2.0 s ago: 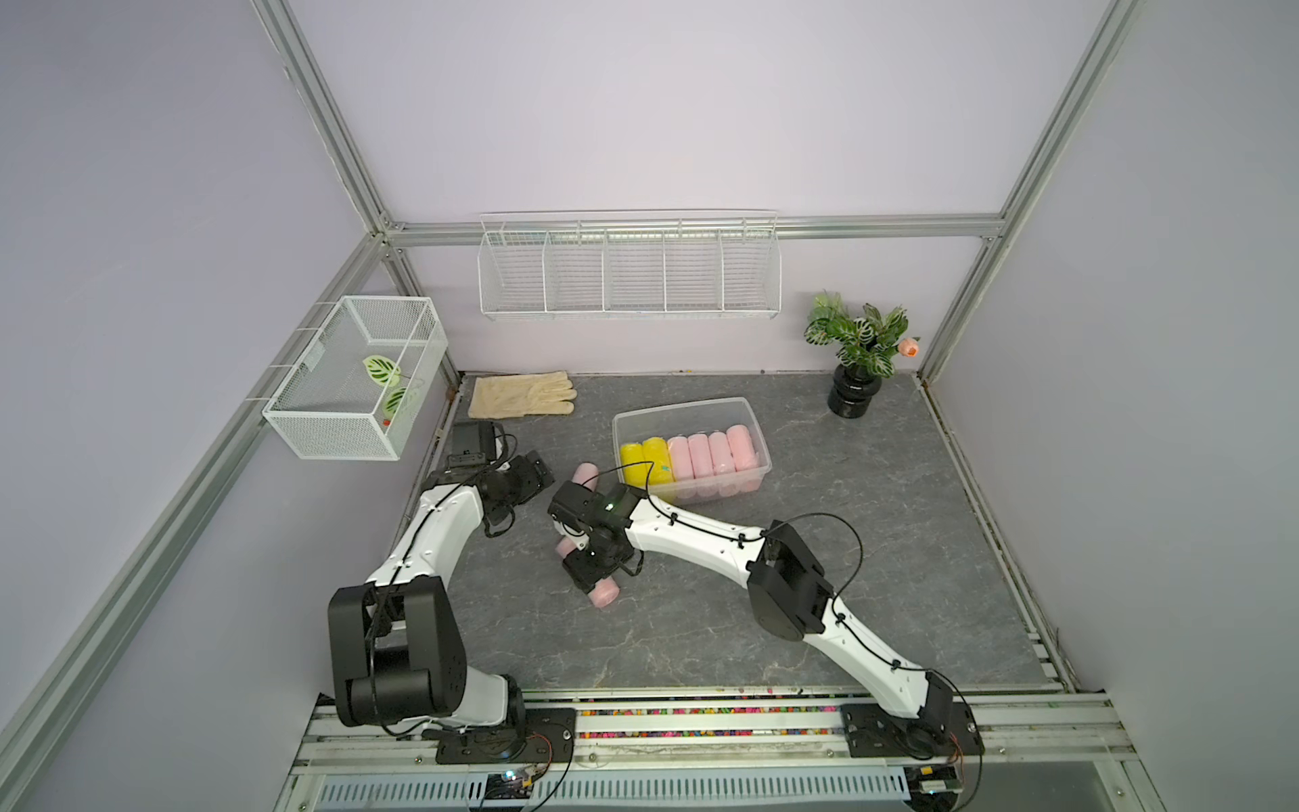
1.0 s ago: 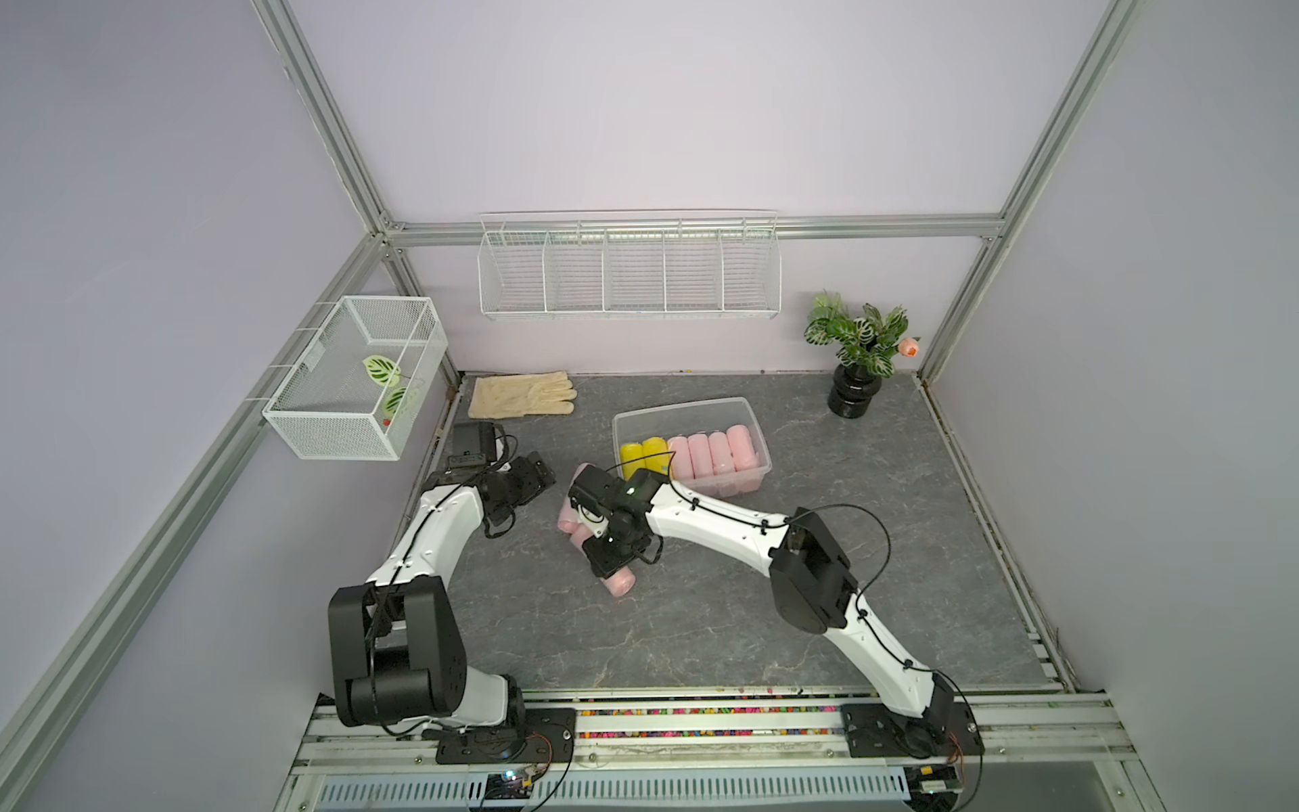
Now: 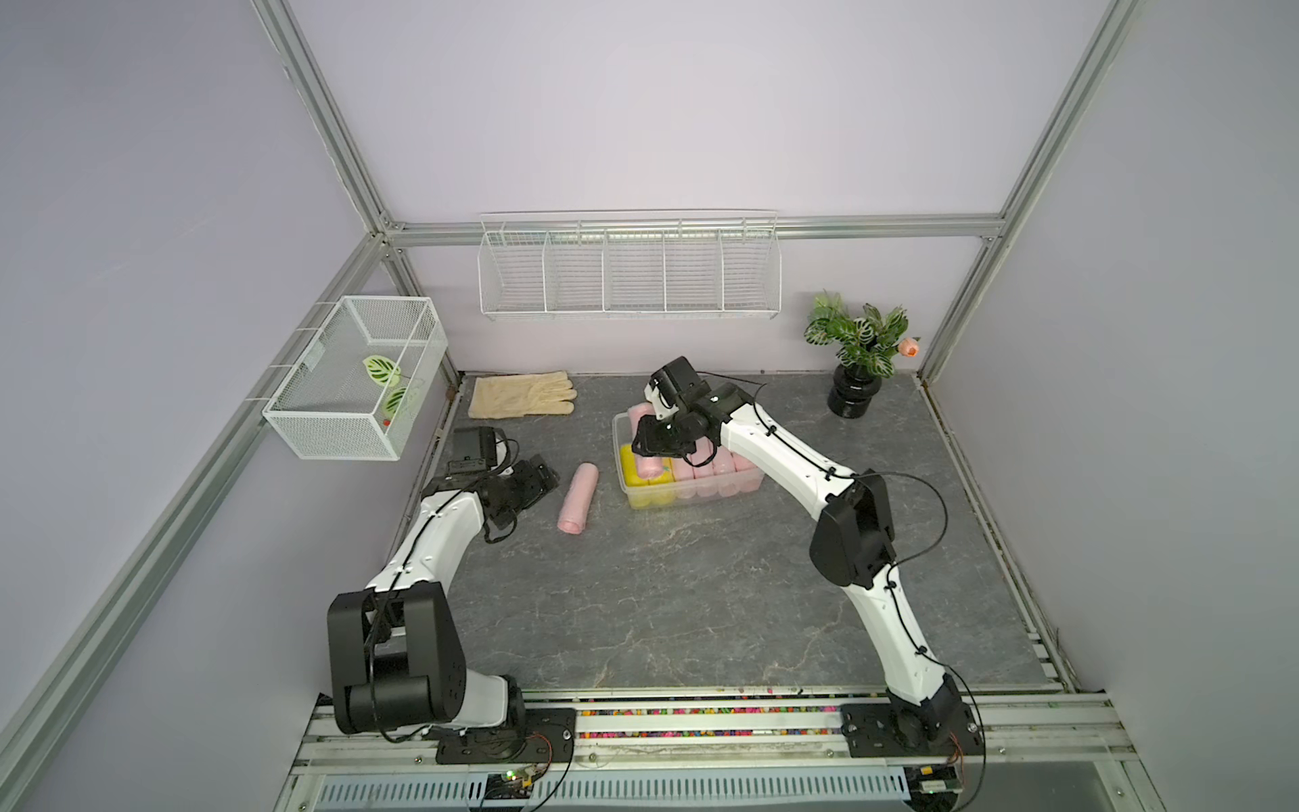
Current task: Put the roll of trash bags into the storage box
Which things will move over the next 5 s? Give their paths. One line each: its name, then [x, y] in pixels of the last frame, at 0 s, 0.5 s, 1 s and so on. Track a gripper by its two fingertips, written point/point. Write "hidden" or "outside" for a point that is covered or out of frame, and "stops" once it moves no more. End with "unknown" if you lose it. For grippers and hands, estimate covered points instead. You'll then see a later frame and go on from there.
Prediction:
robot's left gripper: [523, 505]/[557, 478] [525, 506]/[558, 479] [526, 506]/[560, 479] [528, 506]/[561, 479] [530, 505]/[565, 479] [532, 496]/[570, 477] [544, 499]/[584, 487] [554, 499]/[596, 496] [561, 505]/[599, 507] [567, 506]/[591, 509] [572, 504]/[591, 506]
robot's right gripper: [634, 448]/[652, 449] [637, 459]/[654, 462] [637, 463]/[655, 466] [631, 465]/[657, 468] [644, 459]/[673, 462] [668, 445]/[698, 448] [706, 455]/[736, 459] [725, 486]/[755, 490] [730, 493]/[759, 498] stops

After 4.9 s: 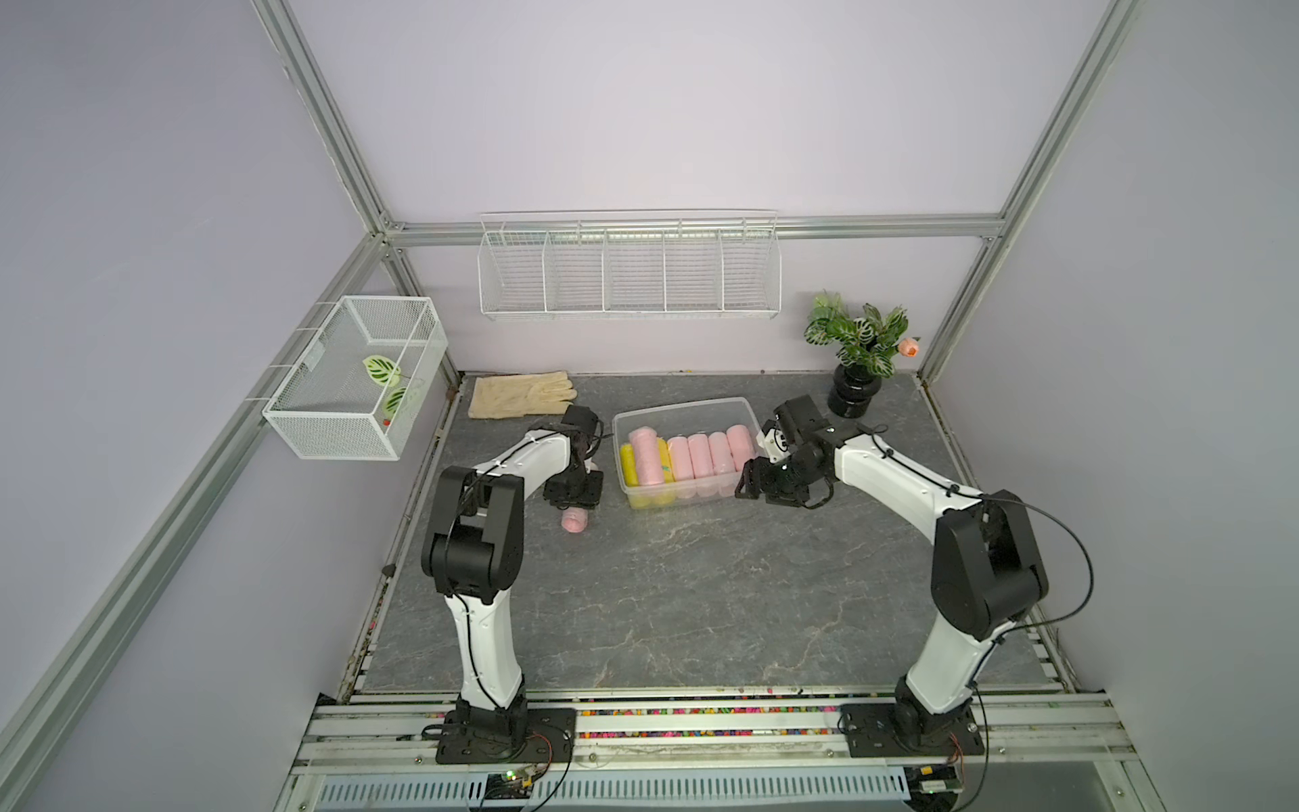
pink trash bag roll: [578, 495] [587, 438] [631, 419] [661, 421] [667, 442] stops
robot's left gripper: [572, 505]/[590, 507] [579, 448]/[599, 446] [618, 416]/[636, 411] [663, 431]/[681, 426] [669, 448]/[689, 442] [669, 459]/[690, 452] [666, 460]/[692, 450] [657, 454]/[686, 443] [645, 428]/[677, 417] [584, 430]/[620, 418] [507, 453]/[544, 437]
robot's right gripper: [737, 495]/[765, 500] [741, 496]/[770, 502] [747, 498]/[776, 505] [753, 501]/[782, 508] [755, 503]/[784, 510] [757, 504]/[786, 511] [759, 506]/[788, 514] [761, 502]/[790, 510] [760, 483]/[788, 490] [777, 473]/[806, 479] [815, 465]/[844, 473]

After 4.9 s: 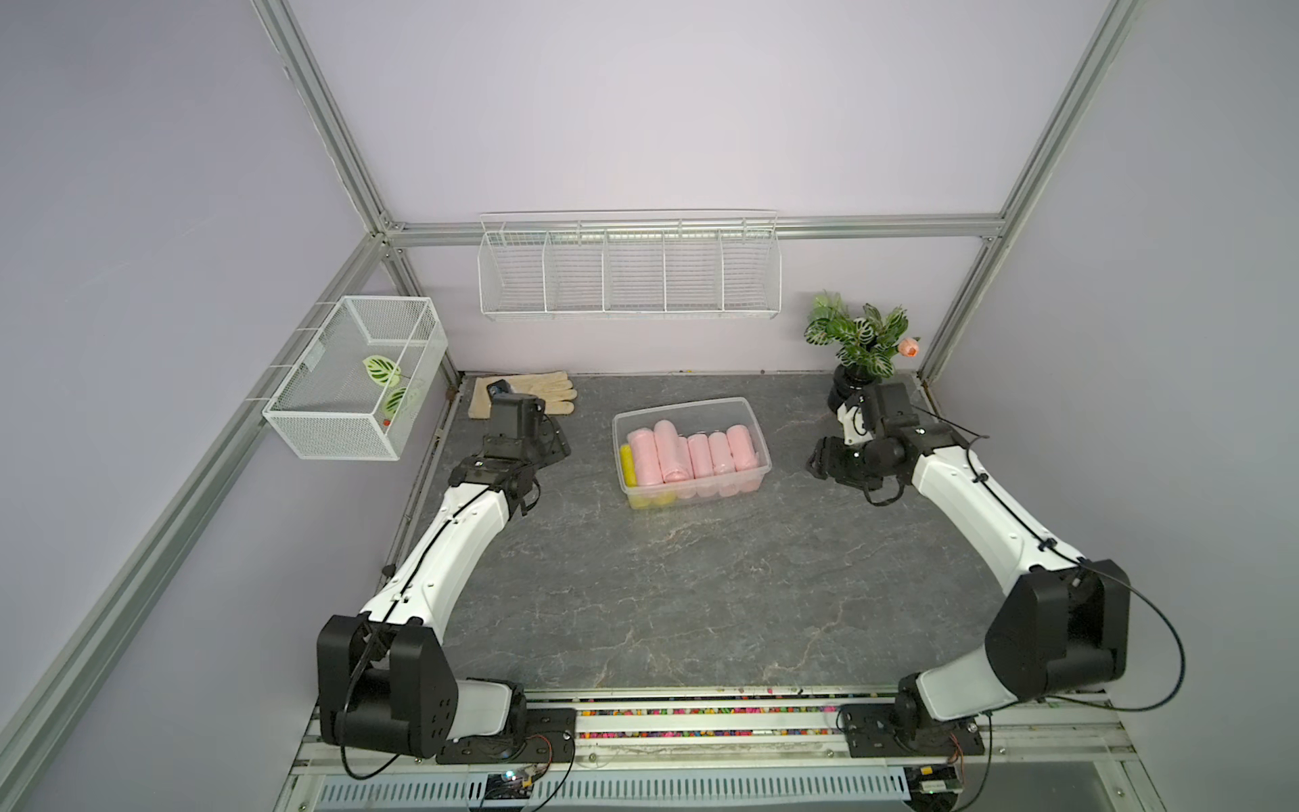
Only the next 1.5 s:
robot's left gripper: [519, 446]/[556, 431] [475, 470]/[527, 450] [472, 486]/[523, 468] [475, 491]/[524, 475]
robot's right gripper: [807, 466]/[836, 474] [829, 464]/[872, 472] [837, 480]/[887, 483] [832, 487]/[881, 487]

